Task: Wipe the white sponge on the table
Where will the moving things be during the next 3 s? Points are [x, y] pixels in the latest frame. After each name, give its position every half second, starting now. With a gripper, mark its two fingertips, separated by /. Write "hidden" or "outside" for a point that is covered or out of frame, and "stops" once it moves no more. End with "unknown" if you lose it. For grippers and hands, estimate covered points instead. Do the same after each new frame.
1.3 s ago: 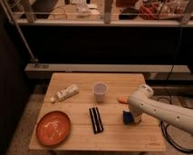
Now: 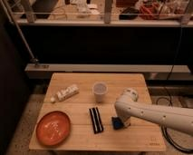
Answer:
blue and white sponge: [119, 123] [119, 123] [119, 123] [119, 123] [120, 124] [121, 126] [122, 127]
robot gripper: [124, 127]/[121, 118] [124, 127]/[121, 118] [124, 127]/[121, 118] [124, 128]/[121, 118] [125, 129]/[123, 119] [126, 130]/[124, 121] [127, 131]/[125, 122]

